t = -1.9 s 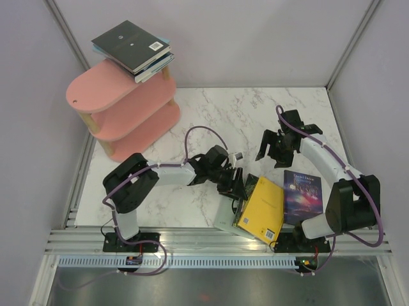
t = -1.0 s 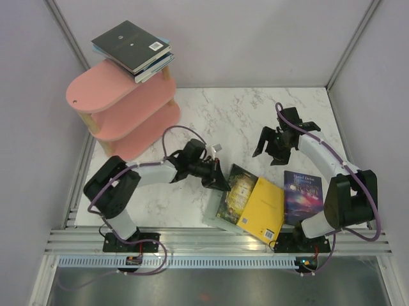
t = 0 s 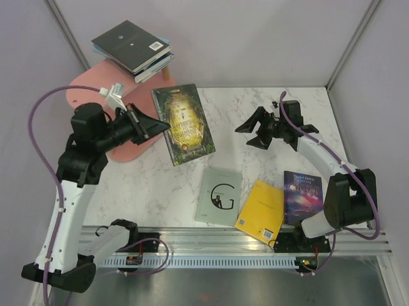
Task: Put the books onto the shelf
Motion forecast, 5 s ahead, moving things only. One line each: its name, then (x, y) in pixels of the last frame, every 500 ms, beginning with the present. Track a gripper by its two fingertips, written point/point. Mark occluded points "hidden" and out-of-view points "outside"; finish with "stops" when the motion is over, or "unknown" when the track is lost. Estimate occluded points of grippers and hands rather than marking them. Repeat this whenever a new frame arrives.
dark green book with golden cover art: (183, 124) (131, 88) (96, 77) (79, 78) (78, 86) (88, 92) stops
robot's left gripper: (168, 124)/(168, 124) (120, 90)/(120, 89) (81, 74)/(82, 73) (52, 75)/(52, 75) (62, 90)/(62, 90) (70, 103)/(70, 97) (58, 119)/(63, 100) (21, 88)/(28, 71) (100, 52)/(106, 45) (193, 145)/(208, 143) (189, 194)/(204, 191)
robot's right gripper: (237, 130)/(247, 142) (237, 141)/(247, 152) (235, 145)/(246, 157) (231, 149)/(241, 160) (228, 151)/(239, 162) (227, 150)/(238, 161) (227, 151)/(238, 162) (226, 153)/(237, 164) (227, 154)/(239, 164) (233, 153)/(246, 163) (236, 177)/(251, 186)

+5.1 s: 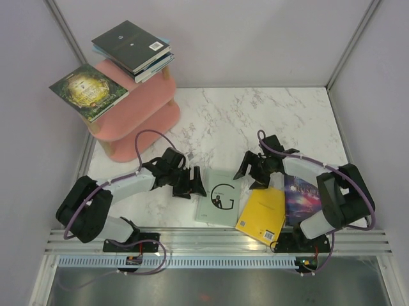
pale green book with letter G: (219, 197) (218, 198) (215, 196) (201, 175) (149, 112) (114, 87) (112, 84) (87, 68) (59, 59) (66, 68) (70, 76)
robot's left gripper: (191, 197)/(206, 195) (210, 198)/(218, 194) (209, 198)/(210, 197) (202, 173)/(205, 172) (140, 90)/(144, 90) (113, 91)/(117, 90) (115, 91)/(120, 88) (89, 75)/(92, 72) (62, 65)/(63, 62) (67, 74)/(66, 70) (68, 82)/(68, 78)
robot's right gripper: (235, 178)/(250, 187) (224, 179)/(235, 189) (221, 178)/(232, 189) (222, 150)/(234, 160) (227, 131)/(237, 143) (222, 141)/(232, 152) (216, 147)/(228, 157) (213, 151)/(225, 160) (213, 154)/(225, 162) (212, 157)/(225, 165) (212, 157)/(225, 166)

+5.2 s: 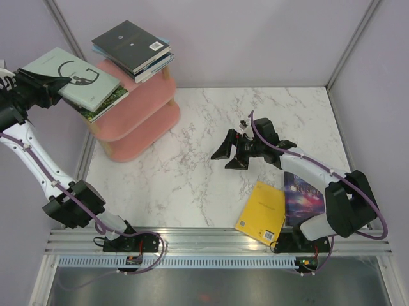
pale green book with letter G: (72, 79) (81, 82) (84, 83) stops
yellow book: (262, 213) (262, 213) (262, 213) (262, 213) (262, 213) (262, 213) (262, 213) (262, 213) (261, 212) (227, 176) (174, 117)
robot's left gripper: (70, 84)/(69, 79) (71, 91)/(71, 79) (58, 98)/(60, 80) (30, 92)/(32, 74) (108, 52)/(112, 44) (218, 148)/(230, 145) (220, 204)/(230, 202) (241, 216)/(249, 215) (255, 218)/(255, 217) (238, 199)/(239, 199) (179, 131)/(181, 131)
robot's right gripper: (212, 158)/(225, 166) (212, 158)/(225, 166) (212, 158)/(225, 166) (213, 159)/(225, 167) (217, 160)/(232, 167) (249, 158)/(268, 167) (263, 176)/(284, 184) (265, 171)/(286, 180) (267, 170)/(287, 179) (262, 144)/(282, 155) (255, 143)/(273, 154)

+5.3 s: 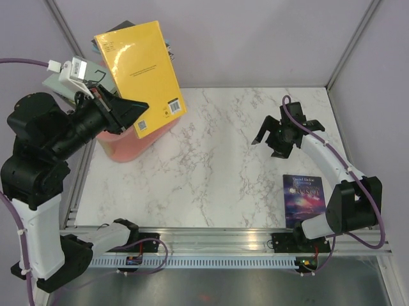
yellow book: (141, 80) (95, 71) (70, 66) (67, 68) (72, 74) (78, 80) stops
purple Robinson Crusoe book: (304, 201) (304, 201) (304, 201) (304, 201) (304, 201) (304, 201) (304, 201) (304, 201) (304, 201) (304, 201) (287, 200)
robot's left gripper: (146, 102)/(148, 102) (113, 84)/(115, 82) (83, 81)/(84, 79) (80, 82)/(80, 80) (80, 96)/(82, 86) (74, 101)/(80, 83) (52, 92)/(60, 72) (151, 94)/(161, 86) (235, 174)/(250, 172) (239, 196)/(252, 194) (234, 203)/(248, 200)
robot's right gripper: (253, 143)/(271, 154) (244, 152)/(262, 162) (239, 156)/(257, 164) (238, 158)/(257, 165) (239, 159)/(257, 167) (239, 163)/(258, 170) (240, 166)/(259, 173) (249, 152)/(268, 160) (303, 150)/(323, 163) (322, 182)/(335, 200) (294, 166)/(300, 184)

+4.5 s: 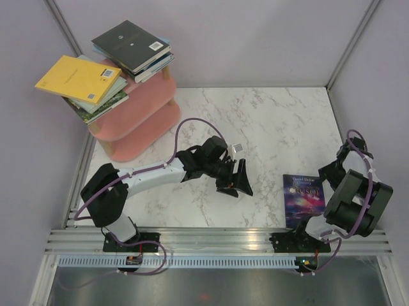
purple Robinson Crusoe book: (304, 201) (286, 200) (257, 200) (239, 197) (236, 196) (231, 197) (225, 185) (183, 109) (97, 51) (60, 52) (67, 68)
robot's left gripper: (239, 196)/(252, 194) (234, 203)/(247, 201) (236, 204)/(250, 201) (210, 190)/(224, 185) (221, 193)/(232, 189) (229, 199)/(232, 196) (223, 189)/(225, 188) (181, 105)/(183, 104) (108, 60)/(110, 59) (63, 57)/(64, 53) (73, 76)/(73, 71)
robot's right gripper: (322, 183)/(334, 200) (289, 165)/(296, 183) (265, 174)/(272, 192) (250, 184)/(263, 199) (245, 187)/(258, 202) (240, 190)/(250, 206) (242, 180)/(256, 192) (240, 132)/(252, 143) (234, 139)/(247, 150) (225, 148)/(239, 156) (223, 151)/(237, 159)

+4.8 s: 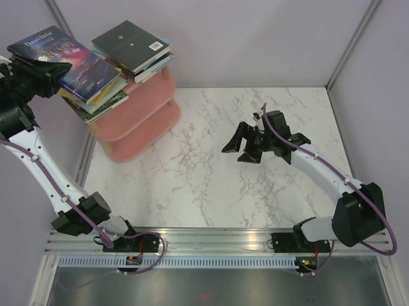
purple Robinson Crusoe book: (64, 64) (72, 76) (78, 79) (81, 81) (81, 81) (80, 81) (79, 79) stops
robot's left gripper: (69, 68)/(69, 64) (75, 78)/(75, 74) (70, 88)/(73, 70) (58, 96)/(66, 75) (34, 96)/(45, 71) (87, 85)/(103, 69) (140, 142)/(158, 134) (143, 167)/(163, 164) (144, 151)/(163, 152) (137, 148)/(157, 149) (137, 146)/(157, 147)
robot's right gripper: (223, 150)/(238, 159) (222, 152)/(237, 160) (222, 152)/(237, 160) (223, 153)/(237, 161) (222, 155)/(237, 162) (222, 146)/(239, 149) (236, 138)/(256, 137) (247, 143)/(266, 141) (247, 146)/(267, 145) (249, 152)/(269, 150) (262, 141)/(284, 139)

